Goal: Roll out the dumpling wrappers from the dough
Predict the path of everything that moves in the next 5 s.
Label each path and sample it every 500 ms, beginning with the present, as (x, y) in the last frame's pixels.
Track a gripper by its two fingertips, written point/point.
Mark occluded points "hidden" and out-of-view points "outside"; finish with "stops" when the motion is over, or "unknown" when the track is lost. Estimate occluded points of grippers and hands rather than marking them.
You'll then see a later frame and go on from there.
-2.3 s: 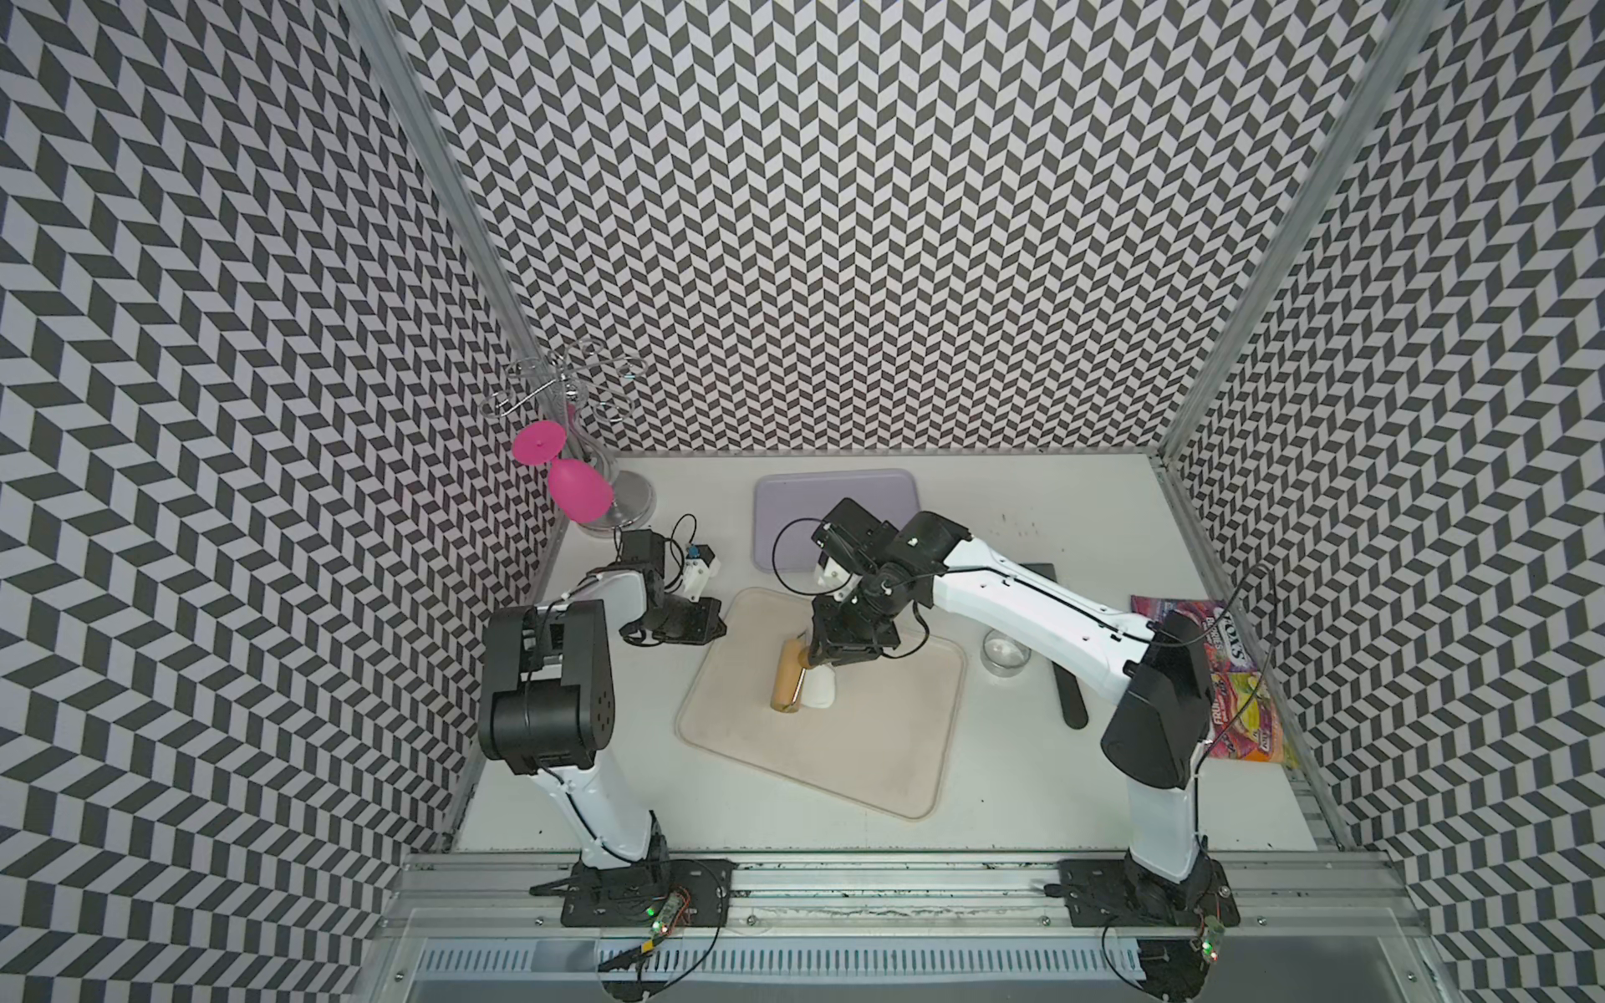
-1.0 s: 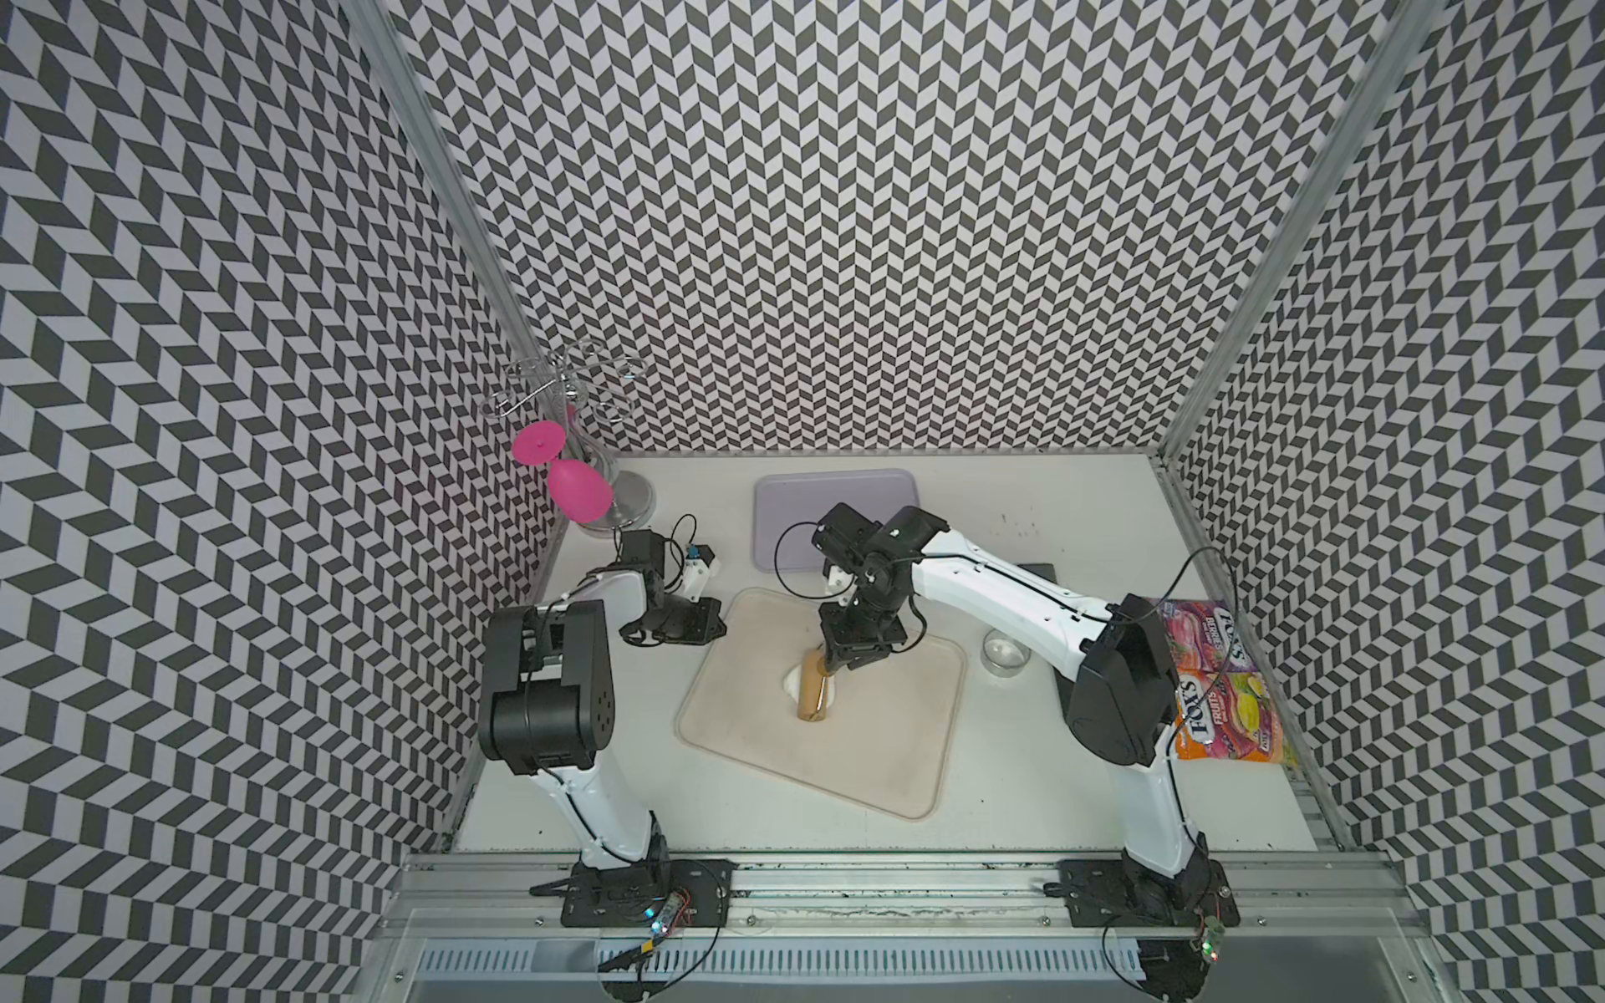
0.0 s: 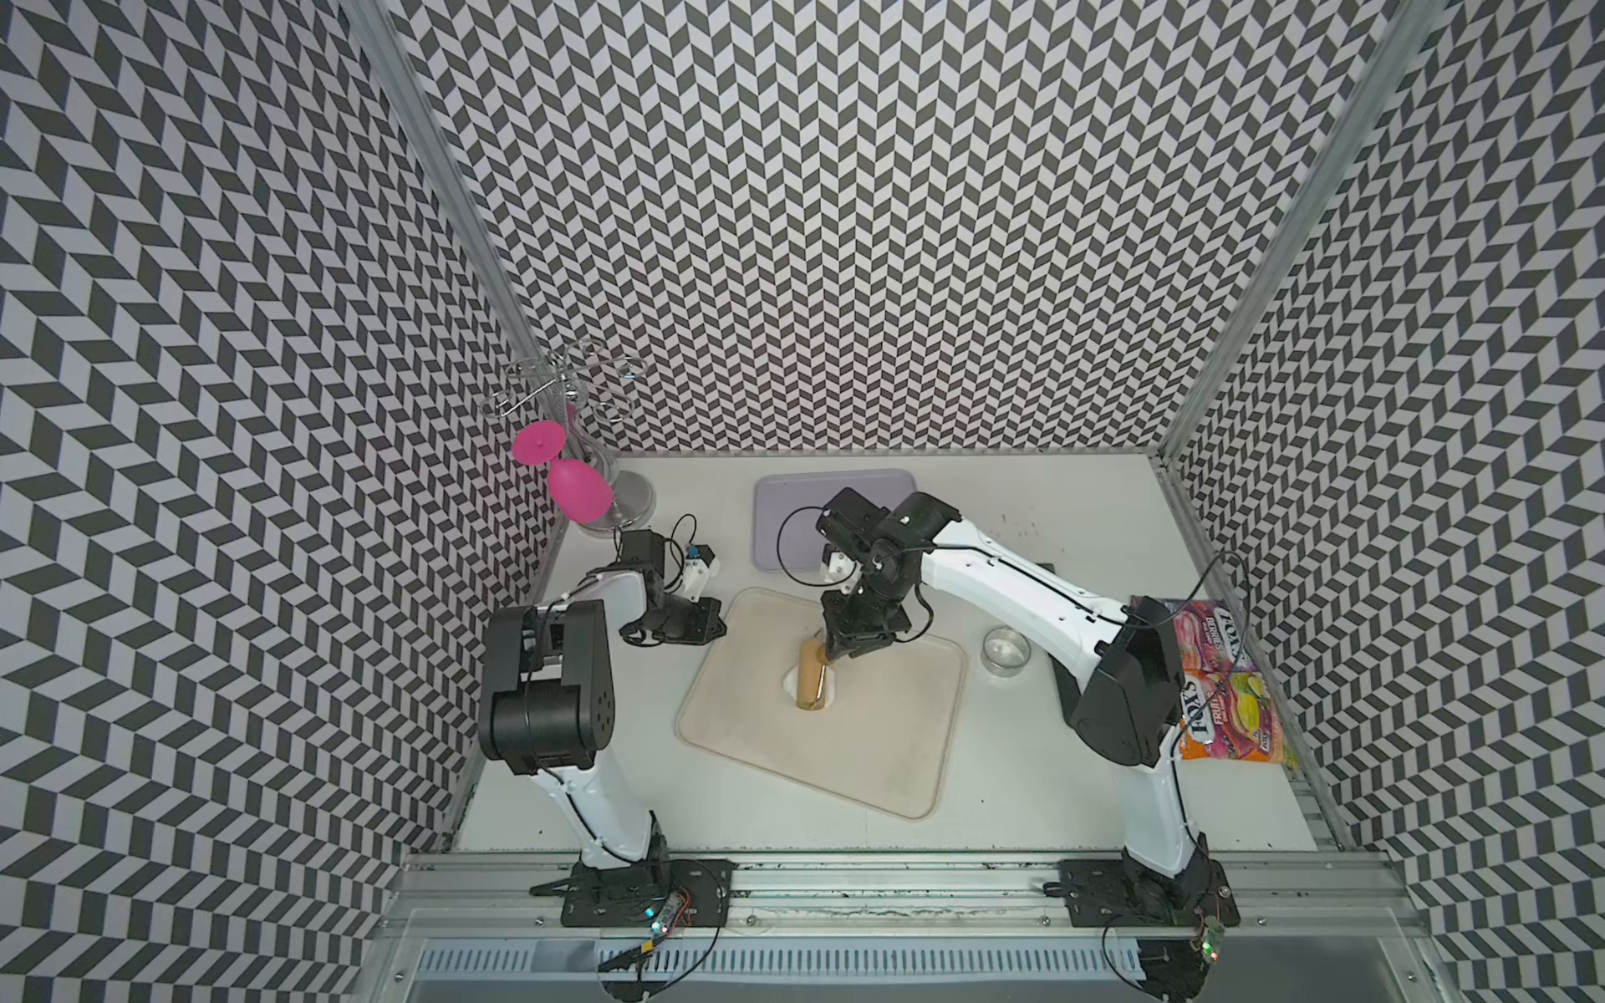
wooden dough roller: (815, 667) (813, 666) (818, 672) (816, 670) (811, 665) (809, 668) (810, 670) (808, 670) (806, 671) (801, 672) (776, 675)

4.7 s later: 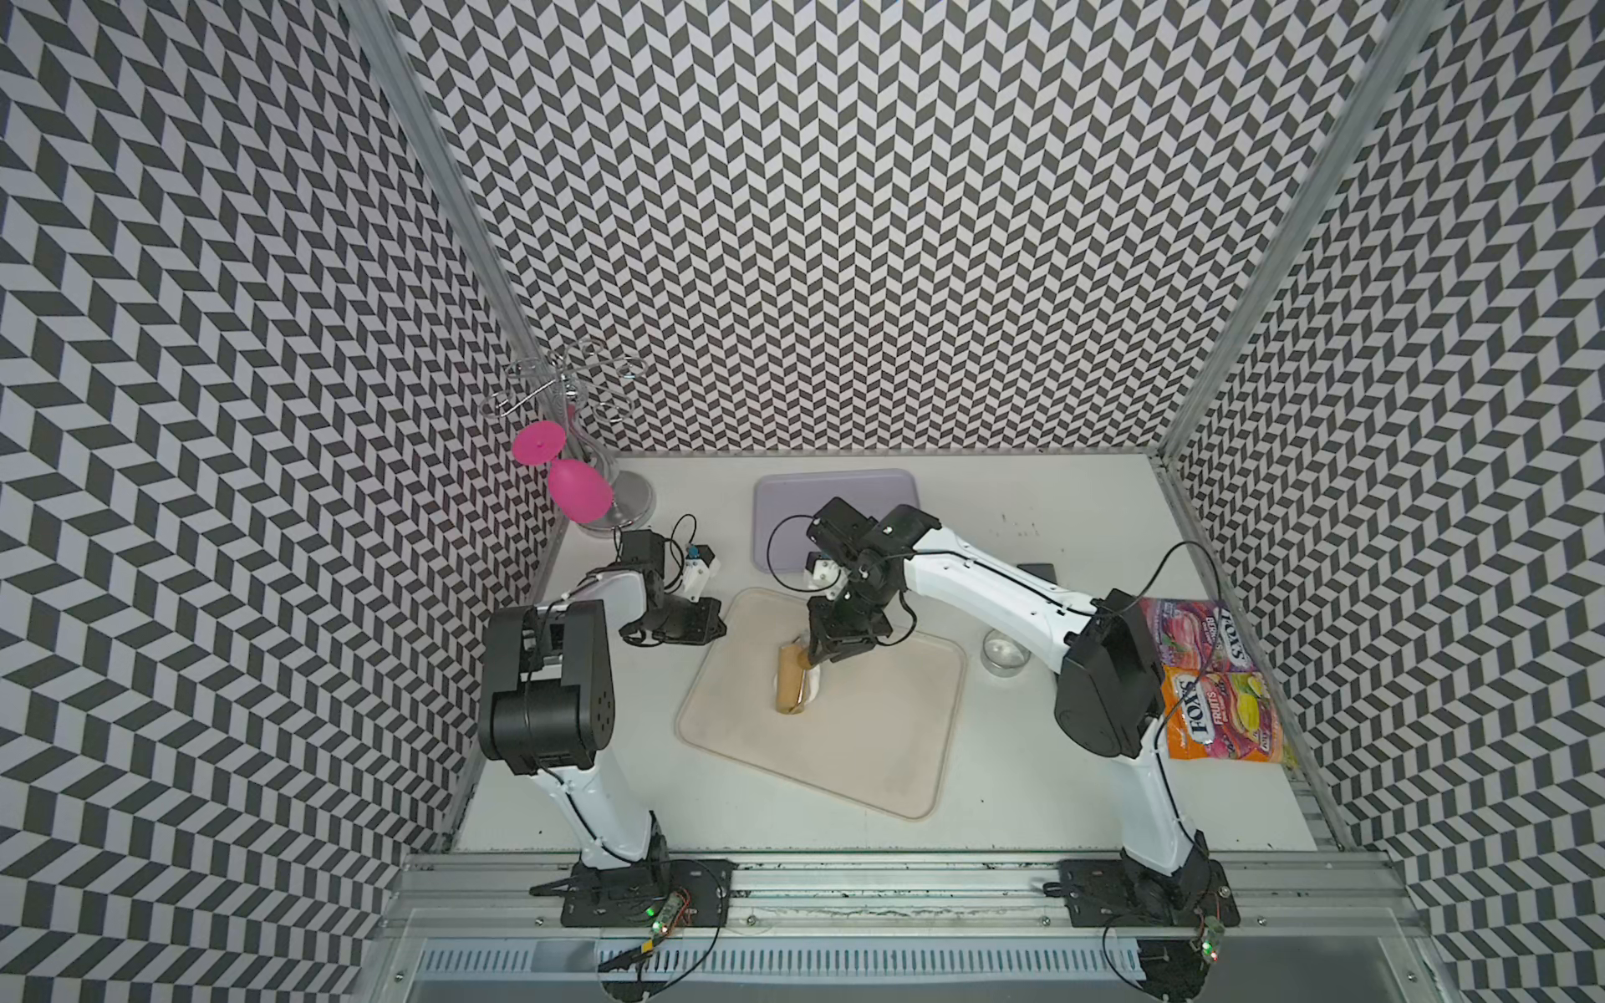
wooden dough roller: (798, 672) (762, 677) (764, 658) (795, 636) (816, 644) (822, 655) (827, 662) (834, 661) (843, 660) (872, 664) (904, 652)
robot's right gripper: (812, 663)/(827, 661) (786, 667)/(800, 666) (773, 641)/(787, 639) (817, 626)/(833, 623) (829, 640)/(845, 635) (839, 659)/(855, 654) (852, 660)/(867, 656) (862, 661)/(876, 659) (871, 661)/(886, 659) (900, 662)/(915, 661) (924, 654)/(941, 650)

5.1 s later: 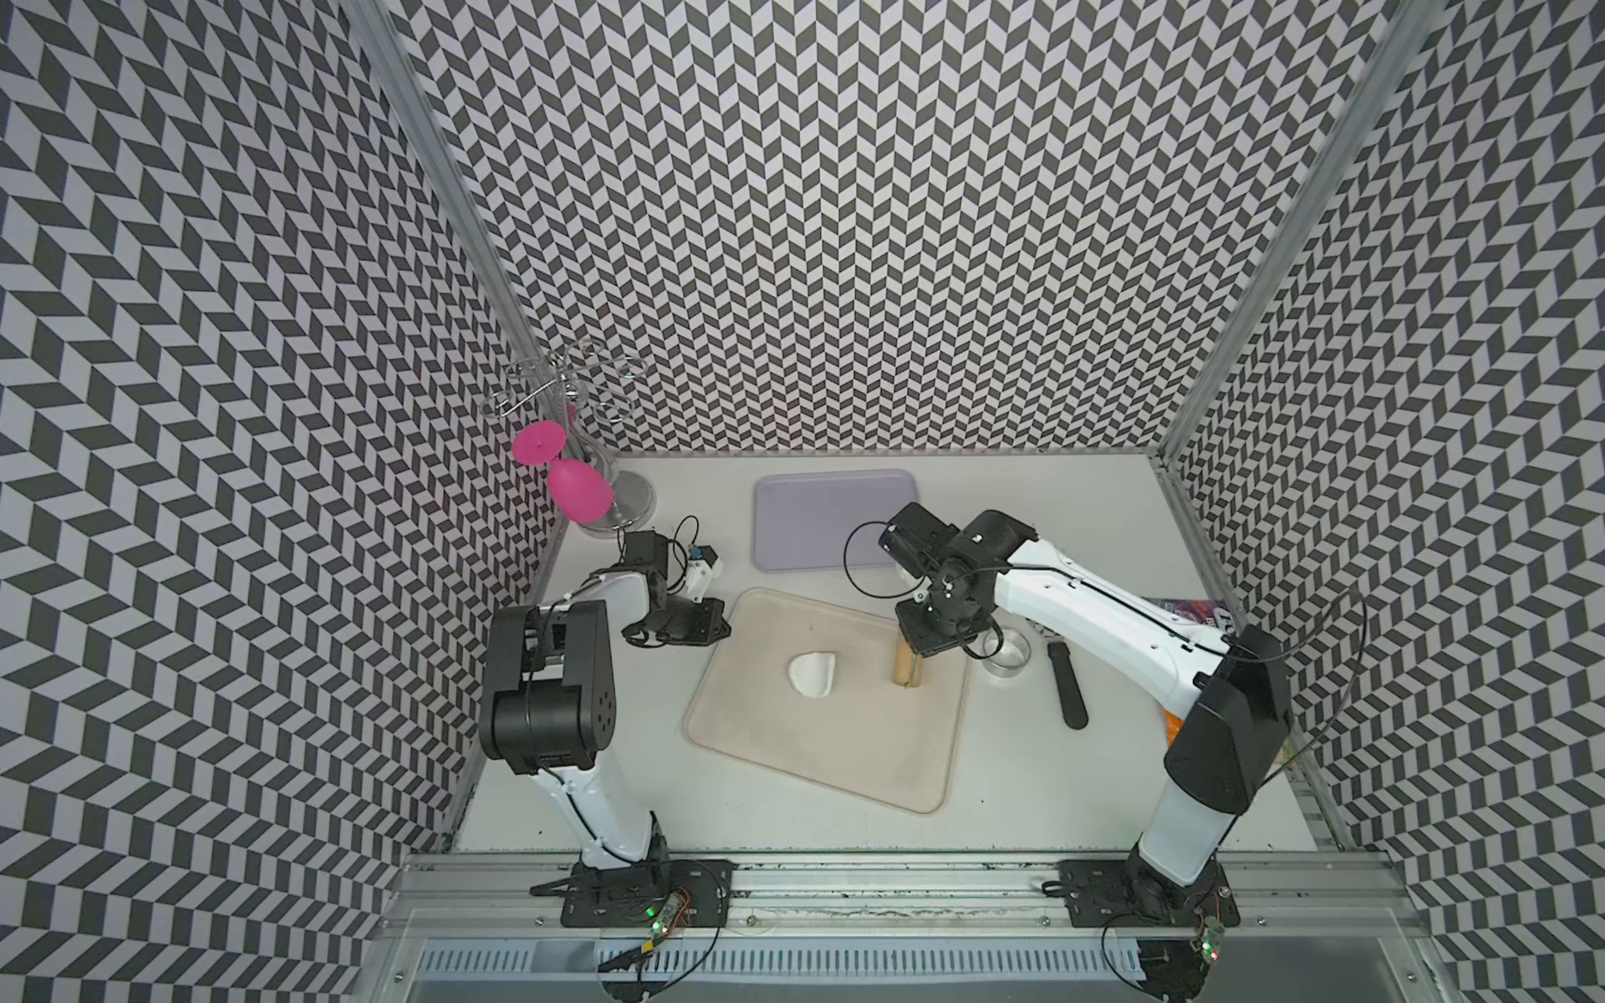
wooden dough roller: (910, 649) (868, 614) (822, 650) (812, 688) (823, 689) (830, 684) stops
robot's right gripper: (917, 647)/(934, 642) (877, 616)/(896, 613) (839, 639)/(856, 648) (812, 671)/(829, 681) (827, 666)/(844, 676) (831, 664)/(847, 674) (832, 664)/(848, 674) (831, 666)/(847, 675) (831, 667)/(847, 676) (842, 681)/(859, 687) (852, 688)/(868, 693)

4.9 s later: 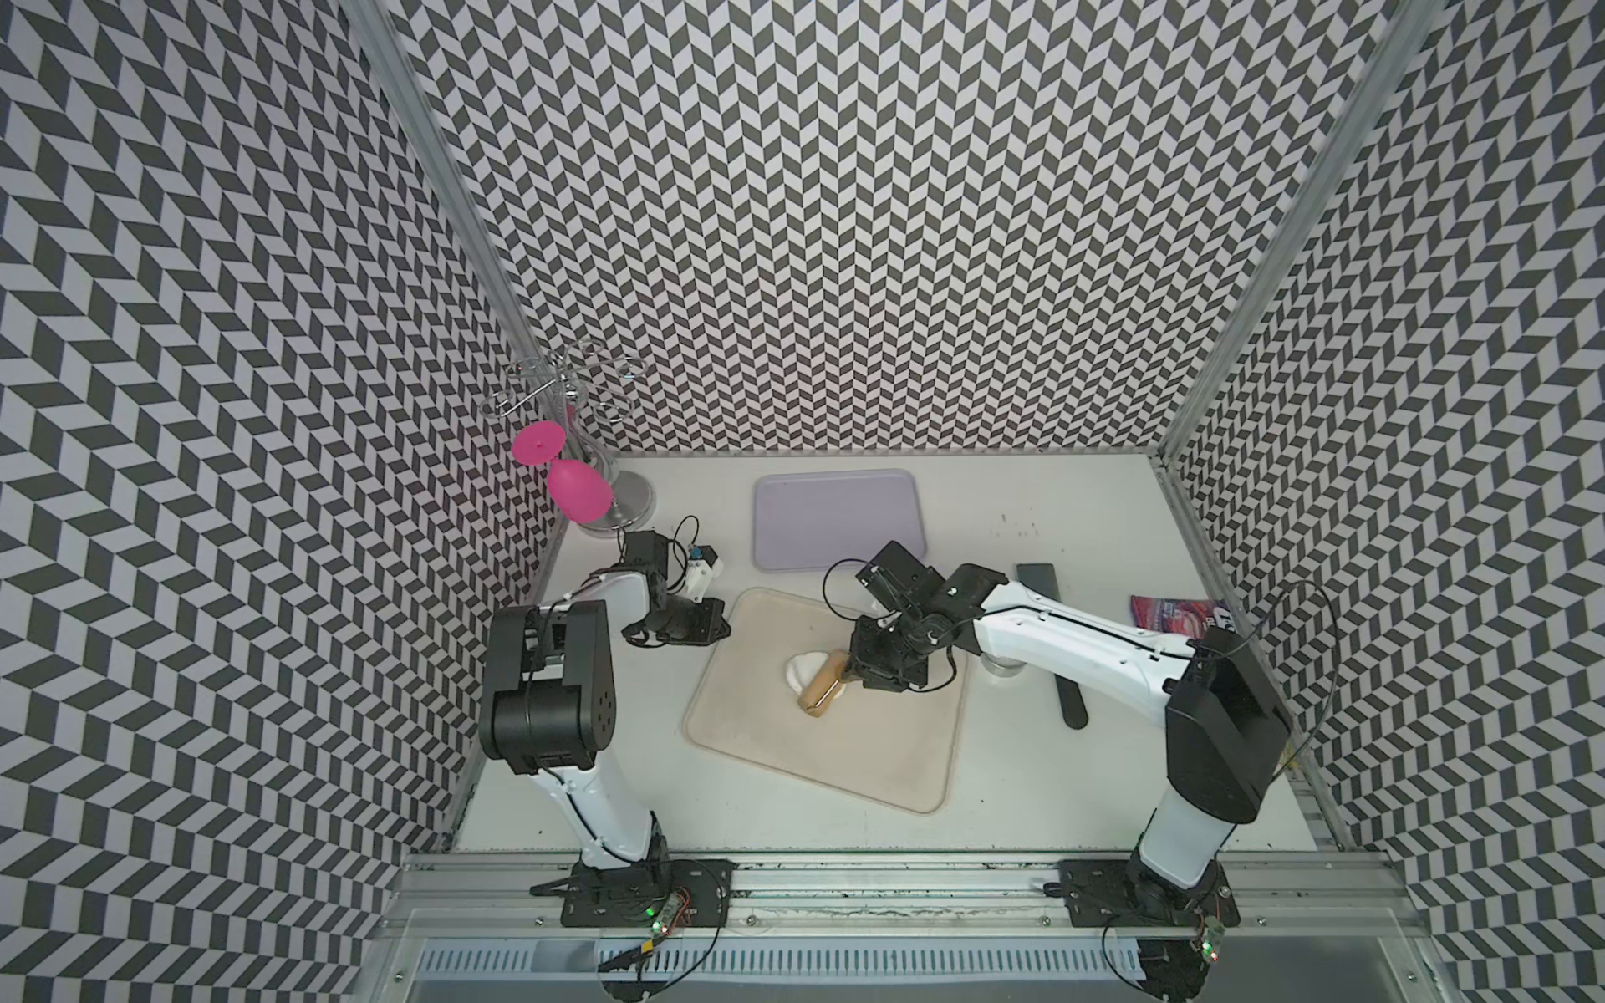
wooden dough roller: (833, 680) (835, 682) (843, 682) (861, 680) (893, 682) (925, 664) (863, 674) (826, 678) (835, 677) (832, 665) (823, 666)
robot's right gripper: (850, 687)/(866, 692) (861, 688)/(876, 694) (872, 689)/(886, 695) (889, 689)/(903, 696) (917, 690)/(932, 697) (963, 676)/(981, 681) (859, 680)/(877, 675) (831, 675)/(848, 671) (845, 674)/(863, 672) (838, 658)/(855, 655) (833, 667)/(850, 664)

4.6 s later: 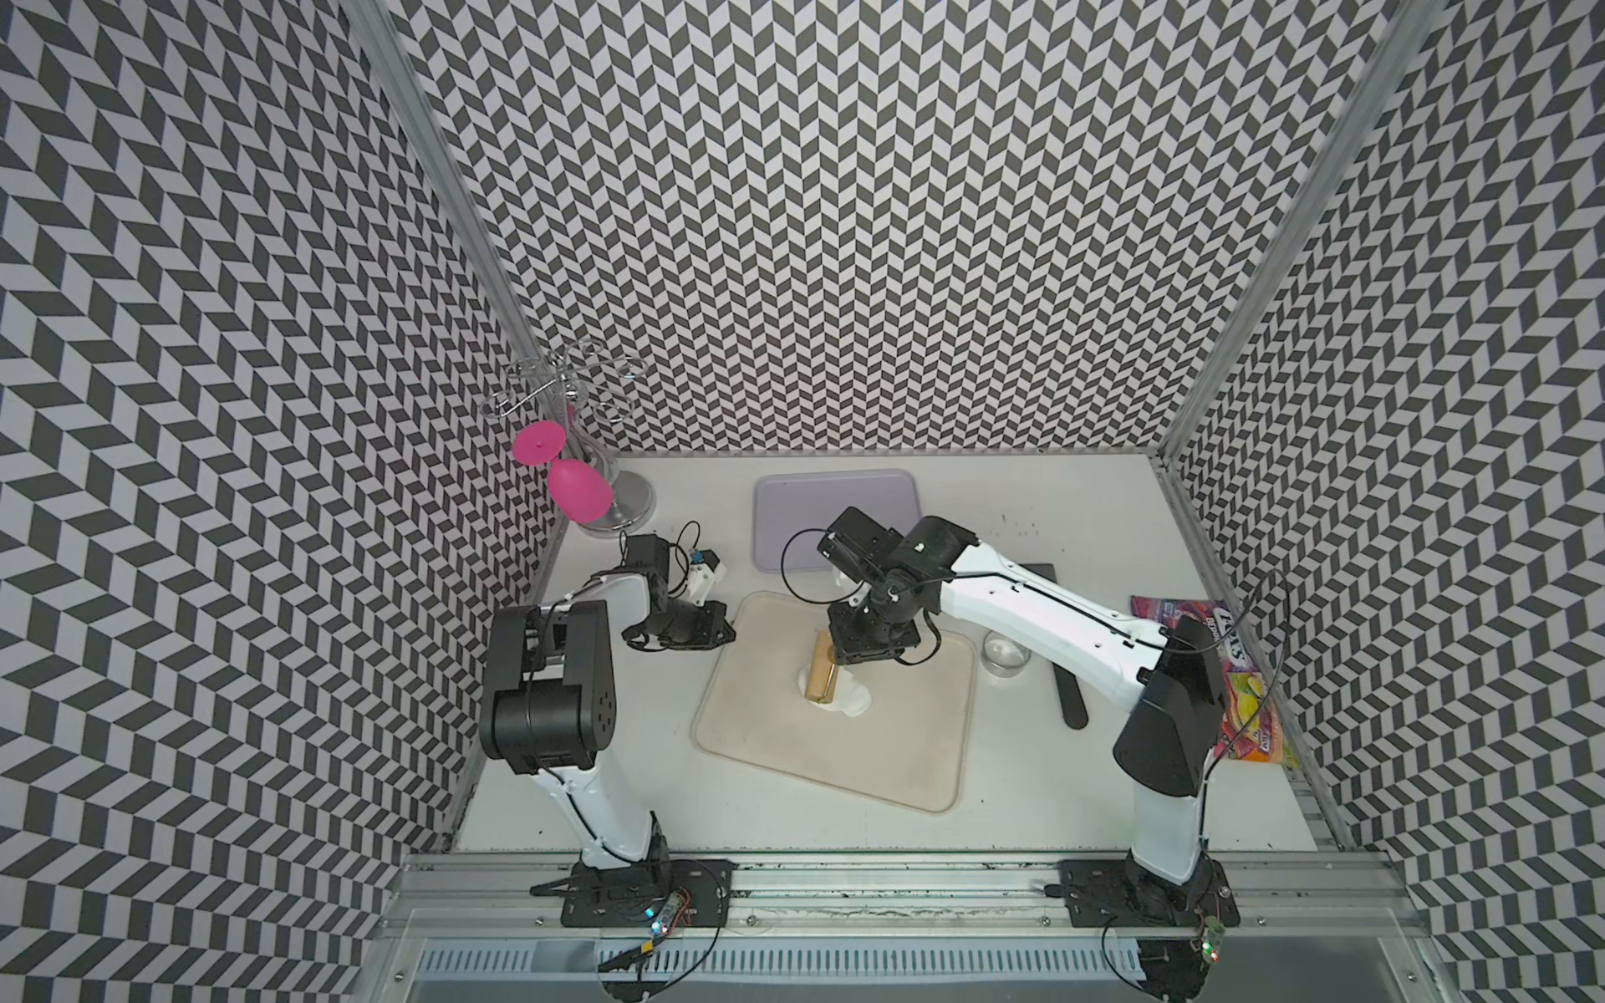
wooden dough roller: (830, 662) (822, 668) (815, 672) (813, 672) (808, 670) (785, 663) (800, 632) (830, 647) (833, 672) (851, 668) (856, 659)
white dough piece: (835, 690) (834, 690) (833, 690) (830, 687) (825, 682) (800, 680) (815, 685) (818, 687) (825, 690) stops
robot's right gripper: (838, 660)/(855, 658) (832, 670)/(849, 667) (830, 667)/(846, 665) (831, 668)/(847, 666) (831, 674)/(846, 673) (808, 666)/(822, 665) (815, 629)/(831, 627) (840, 648)/(857, 641) (840, 666)/(856, 659) (870, 675)/(886, 671) (882, 670)/(898, 666)

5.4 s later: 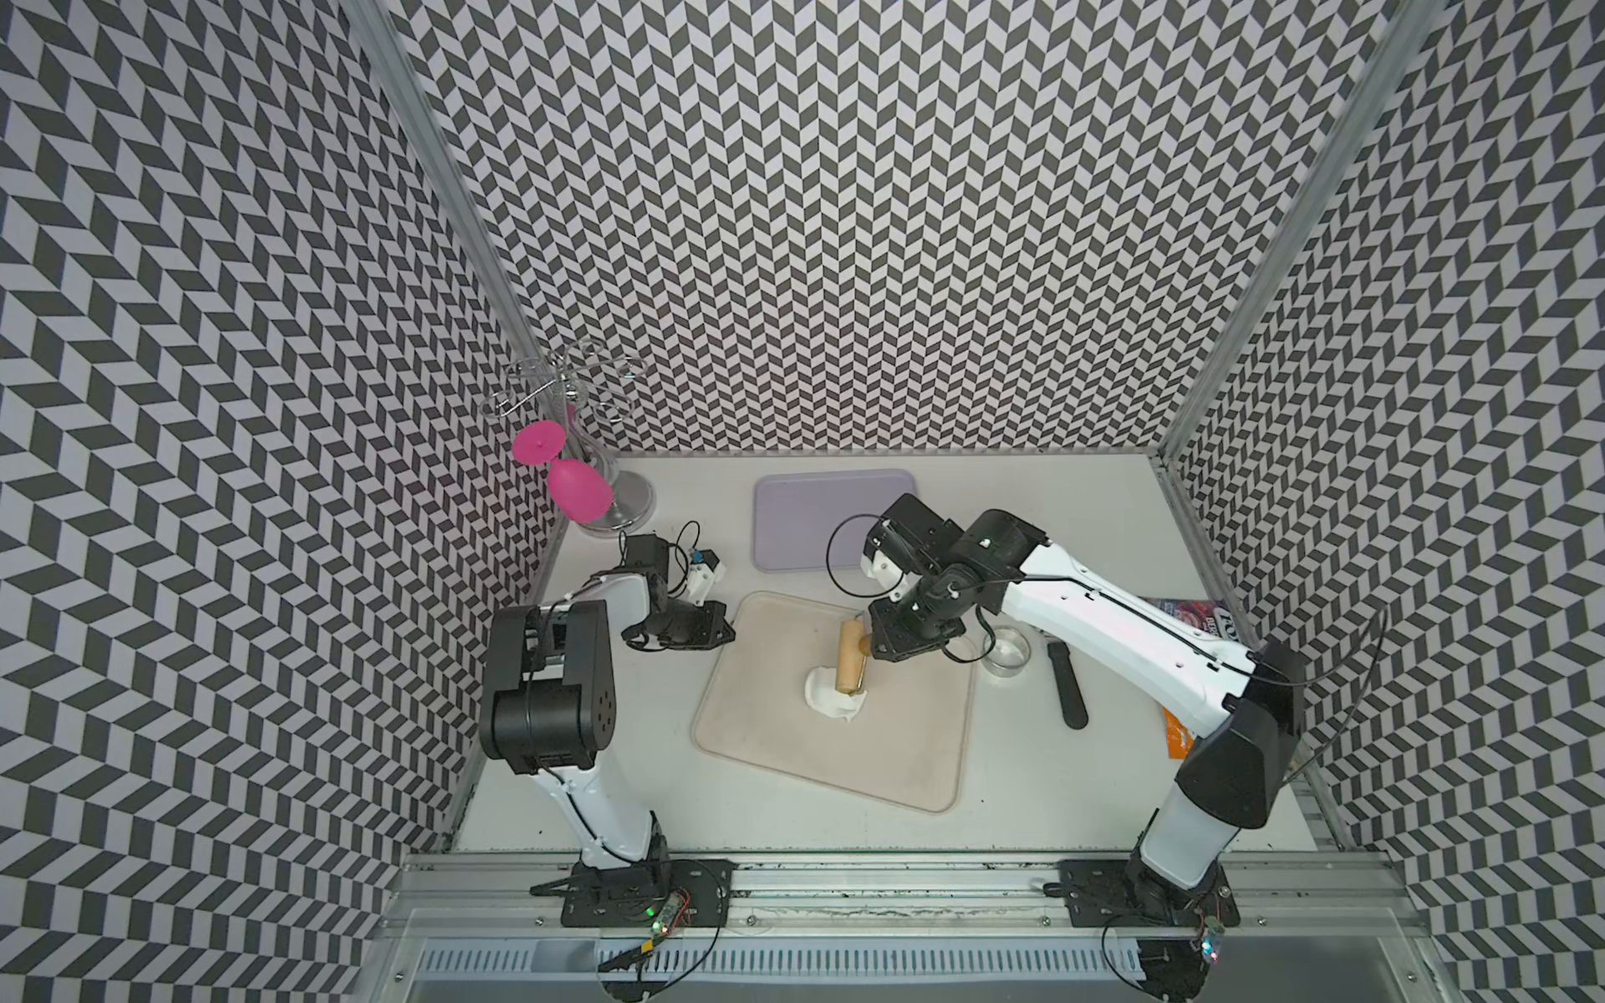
wooden dough roller: (858, 652) (868, 690) (856, 684) (858, 695) (842, 696) (830, 680) (824, 665) (821, 673) (811, 676) (800, 677) (777, 677)
white dough piece: (835, 692) (833, 692) (833, 692) (833, 692) (829, 692) (829, 693) (828, 695) (824, 695) (812, 690) stops
robot's right gripper: (874, 653)/(890, 648) (878, 689)/(894, 682) (867, 677)/(883, 670) (865, 692)/(881, 685) (853, 695)/(868, 689) (847, 681)/(863, 674) (835, 665)/(850, 659) (834, 672)/(849, 665) (824, 673)/(839, 668) (822, 672)/(836, 668) (804, 668)/(817, 665)

